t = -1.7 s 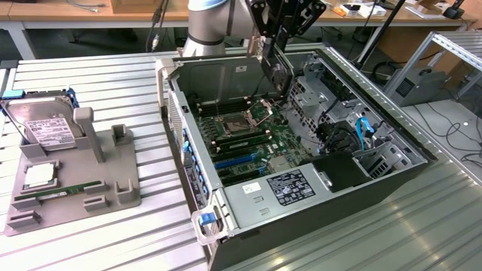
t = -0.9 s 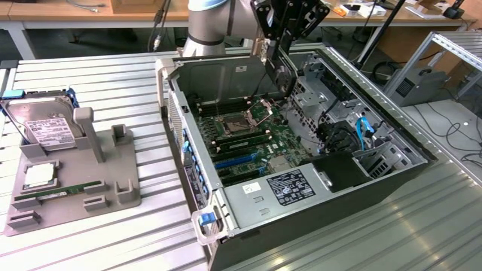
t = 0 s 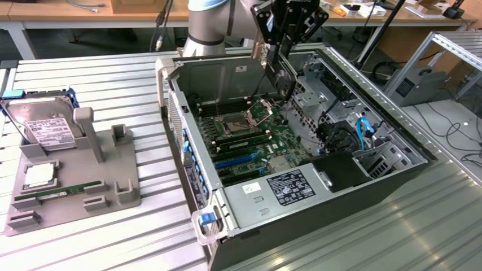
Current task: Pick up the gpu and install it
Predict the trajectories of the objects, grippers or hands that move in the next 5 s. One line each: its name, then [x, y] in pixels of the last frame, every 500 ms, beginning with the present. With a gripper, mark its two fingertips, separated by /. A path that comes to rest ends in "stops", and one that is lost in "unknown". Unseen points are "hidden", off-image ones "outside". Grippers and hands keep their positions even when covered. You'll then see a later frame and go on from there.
graphics card: [276, 73] [276, 75] [276, 77] [276, 79] [276, 80] [277, 82] [277, 84] [276, 88] [275, 93] [274, 95] [274, 97]
gripper: [281, 60]/[273, 60] [281, 62]/[273, 62] [281, 64]/[273, 65] [281, 66]/[273, 67] [281, 67]/[273, 68] [282, 70]/[274, 70] [282, 71]/[274, 72] [280, 80]/[273, 81] [280, 82]/[273, 82] [280, 83]/[272, 84] [279, 87]/[271, 88]

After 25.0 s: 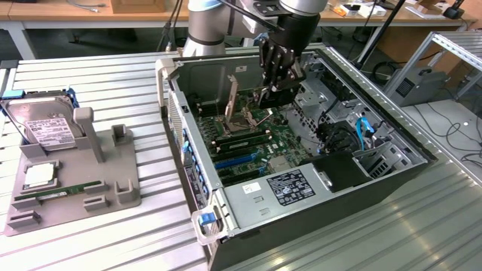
graphics card: [262, 100] [262, 101] [261, 103] [261, 106] [261, 108] [261, 113] [260, 116] [258, 120] [255, 123] [253, 125] [250, 128]
gripper: [266, 90]/[270, 96] [266, 91]/[269, 97] [265, 92]/[269, 97] [263, 96]/[266, 101] [265, 100]/[268, 106] [265, 105]/[269, 111] [263, 108]/[267, 114] [260, 110]/[263, 116] [260, 114]/[263, 120] [256, 119]/[259, 125] [253, 123]/[256, 129]

